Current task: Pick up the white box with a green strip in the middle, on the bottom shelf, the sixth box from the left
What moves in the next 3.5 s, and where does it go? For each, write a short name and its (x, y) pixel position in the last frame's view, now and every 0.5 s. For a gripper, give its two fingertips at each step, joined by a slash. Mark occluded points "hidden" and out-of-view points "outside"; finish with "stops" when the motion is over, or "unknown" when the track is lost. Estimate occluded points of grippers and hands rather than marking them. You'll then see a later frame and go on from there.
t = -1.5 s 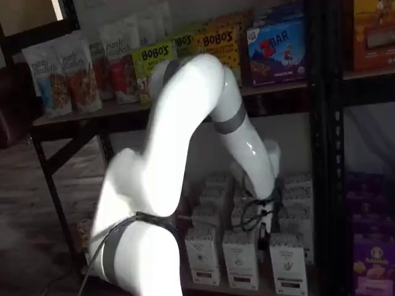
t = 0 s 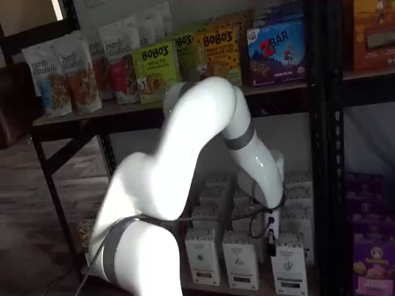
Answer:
white box with green strip: (289, 265) (289, 265) (289, 265) (289, 265) (289, 265) (287, 267) (283, 269) (280, 270)
gripper: (271, 254)/(272, 232) (276, 257)/(277, 236) (279, 257)/(280, 236) (279, 254)/(280, 237) (279, 253)/(279, 237) (279, 252)/(280, 239) (277, 254)/(277, 242) (264, 253)/(265, 240)

